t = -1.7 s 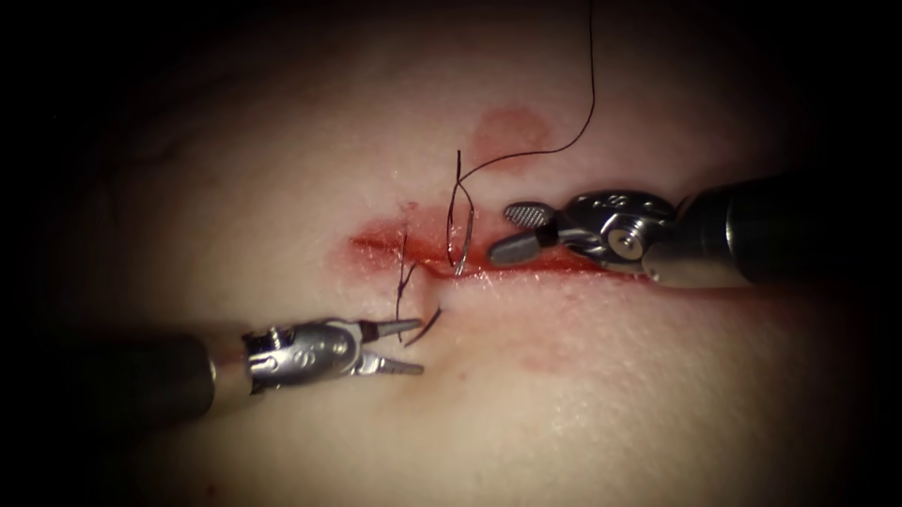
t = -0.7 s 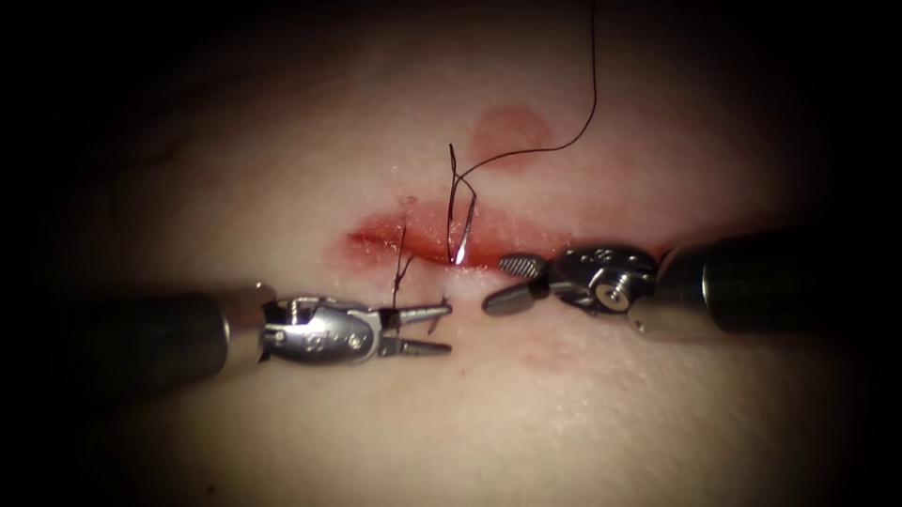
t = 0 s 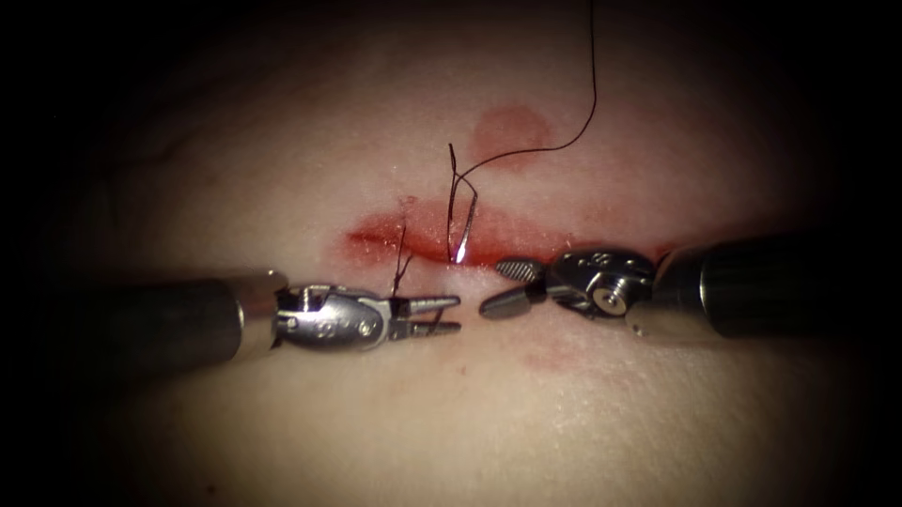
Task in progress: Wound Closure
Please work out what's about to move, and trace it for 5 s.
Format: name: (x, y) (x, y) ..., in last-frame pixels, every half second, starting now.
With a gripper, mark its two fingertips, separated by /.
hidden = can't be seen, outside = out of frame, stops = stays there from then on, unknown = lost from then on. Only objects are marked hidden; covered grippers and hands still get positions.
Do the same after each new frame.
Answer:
curved suture needle: (455, 241) (449, 271) (444, 299) (440, 298) (417, 206) (415, 159) (437, 244) (412, 210) (373, 138) (341, 88) (335, 119)
black suture thread: (519, 142) (509, 141) (503, 139) (507, 139) (492, 147) (485, 144) (491, 152) (464, 158) (428, 163) (399, 169) (399, 175)
left gripper: (459, 301)/(459, 327) (450, 347)/(449, 368) (443, 382)/(442, 401) (443, 357)/(441, 378) (426, 262)/(427, 282) (427, 211)/(428, 232) (452, 322)/(451, 340) (426, 286)/(426, 305) (387, 204)/(387, 226) (353, 147)/(355, 171) (346, 185)/(348, 208)
right gripper: (498, 266)/(481, 310) (494, 267)/(478, 311) (492, 269)/(476, 314) (492, 277)/(476, 322) (493, 278)/(477, 324) (491, 275)/(474, 319) (498, 250)/(481, 292) (487, 251)/(472, 295) (471, 259)/(457, 306) (455, 263)/(441, 312) (437, 253)/(422, 293)

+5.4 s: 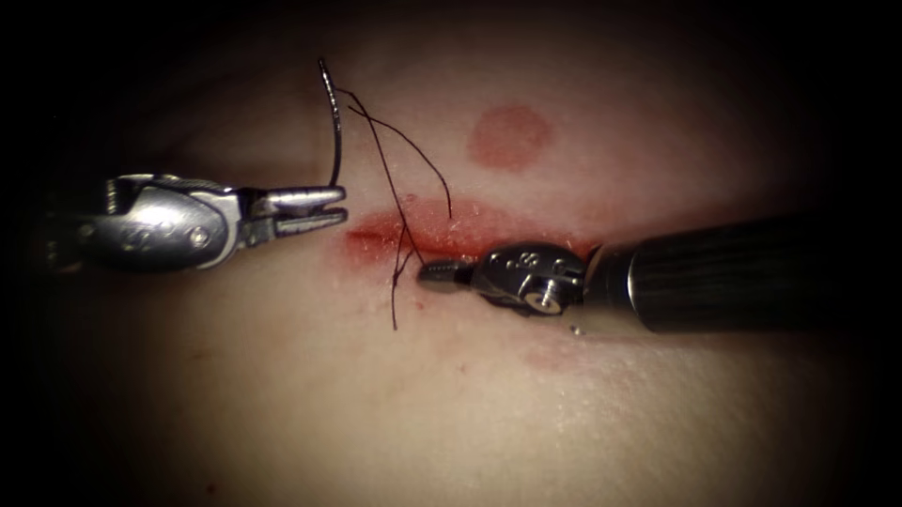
curved suture needle: (333, 127) (326, 142) (320, 158) (311, 182) (301, 207) (292, 231) (326, 198) (360, 166) (369, 209) (374, 248) (337, 242)
black suture thread: (397, 180) (395, 196) (392, 213) (388, 223) (384, 232) (381, 242) (398, 229) (416, 215) (419, 232) (418, 239) (407, 238)
left gripper: (345, 193)/(347, 215) (338, 209)/(340, 231) (331, 225)/(334, 246) (320, 253)/(322, 275) (310, 282)/(310, 303) (299, 310)/(299, 331) (323, 275)/(322, 297) (347, 239)/(346, 263) (365, 272)/(362, 291) (373, 309)/(368, 326) (333, 294)/(330, 318)
right gripper: (421, 269)/(419, 279) (410, 292)/(407, 301) (399, 314)/(396, 324) (431, 295)/(423, 321) (464, 276)/(451, 317) (496, 258)/(478, 314) (442, 269)/(431, 304) (389, 281)/(384, 294) (390, 299)/(387, 308) (388, 298)/(386, 308) (396, 294)/(395, 304)

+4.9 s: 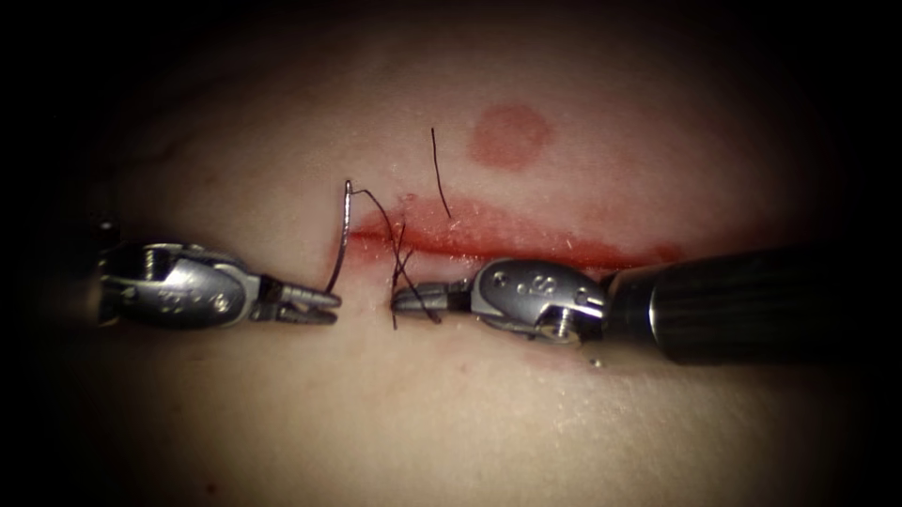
curved suture needle: (342, 239) (316, 254) (301, 284) (300, 376) (300, 376) (300, 376) (300, 376) (300, 376) (300, 377) (293, 341) (283, 296)
black suture thread: (410, 237) (393, 242) (381, 247) (369, 253) (369, 253) (369, 253) (369, 253) (370, 253) (372, 253) (376, 249) (381, 244)
left gripper: (340, 301)/(335, 318) (308, 264)/(308, 317) (266, 239)/(271, 315) (213, 254)/(216, 329) (286, 228)/(299, 290) (298, 249)/(313, 301) (301, 263)/(313, 299) (302, 272)/(311, 298) (304, 274)/(315, 309) (298, 256)/(306, 286) (289, 232)/(294, 254)
right gripper: (393, 294)/(392, 304) (408, 294)/(407, 304) (419, 293)/(416, 302) (419, 294)/(416, 304) (416, 304)/(413, 315) (417, 311)/(414, 321) (418, 315)/(415, 325) (418, 318)/(416, 328) (417, 322)/(415, 333) (438, 302)/(438, 330) (464, 275)/(467, 325)

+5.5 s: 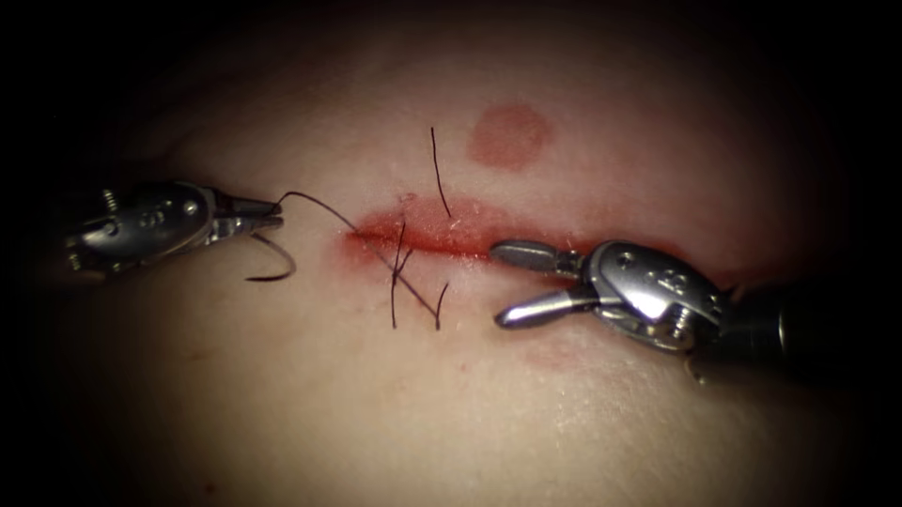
curved suture needle: (273, 251) (286, 240) (301, 229) (342, 213) (366, 239) (350, 260) (346, 268) (336, 262) (330, 257) stops
black suture thread: (386, 239) (397, 235) (409, 229) (422, 228) (433, 244) (430, 238) (428, 237) (417, 238) (408, 240) stops
left gripper: (280, 208)/(282, 223) (299, 194)/(301, 209) (320, 177)/(322, 192) (350, 164)/(352, 178) (401, 214)/(399, 227) (375, 267)/(374, 279) (366, 294)/(365, 307) (365, 294)/(364, 307) (360, 290)/(359, 305) (355, 281)/(353, 296) (352, 268)/(350, 284)
right gripper: (490, 249)/(496, 320) (443, 236)/(446, 301) (397, 237)/(398, 298) (389, 258)/(392, 320) (387, 253)/(387, 313) (393, 215)/(388, 281) (397, 191)/(387, 254) (391, 190)/(381, 251) (383, 195)/(372, 255) (383, 199)/(370, 259) (388, 203)/(374, 263)

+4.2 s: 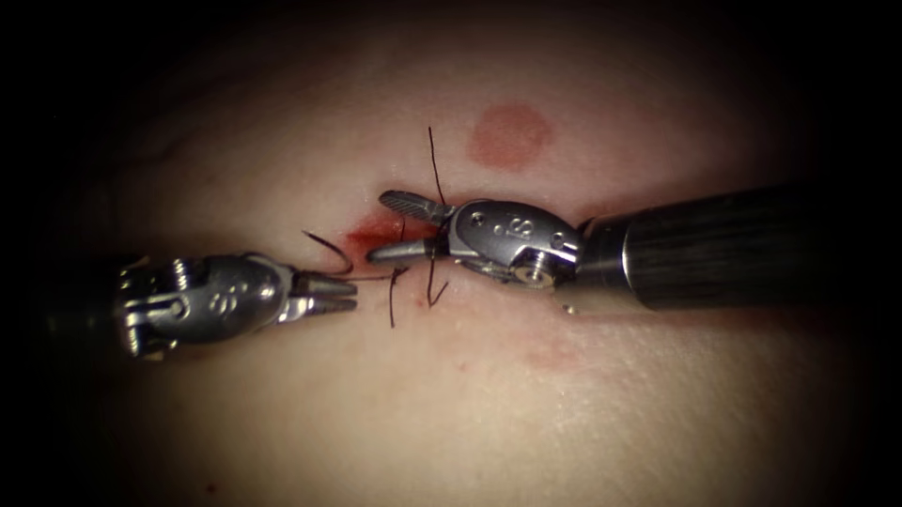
left gripper: (357, 289)/(355, 304) (354, 276)/(352, 291) (351, 263)/(349, 278) (345, 255)/(344, 271) (340, 251)/(340, 272) (345, 252)/(343, 285) (349, 254)/(346, 298) (352, 253)/(349, 296) (345, 275)/(342, 291) (340, 284)/(338, 300) (348, 265)/(350, 282)
right gripper: (381, 197)/(368, 256) (385, 201)/(372, 260) (390, 204)/(376, 265) (391, 205)/(377, 266) (389, 205)/(376, 265) (390, 208)/(377, 269) stops

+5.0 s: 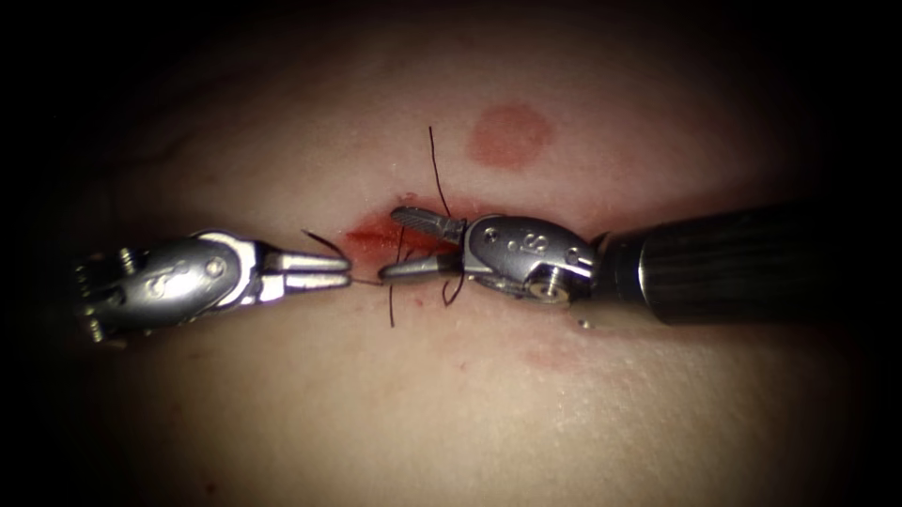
left gripper: (348, 265)/(350, 282) (350, 271)/(351, 288) (352, 278)/(352, 294) (353, 279)/(352, 295) (351, 266)/(352, 293) (362, 279)/(362, 346) (355, 280)/(353, 328) (347, 281)/(345, 311) (341, 273)/(340, 292) (339, 263)/(339, 284) (344, 252)/(346, 298)

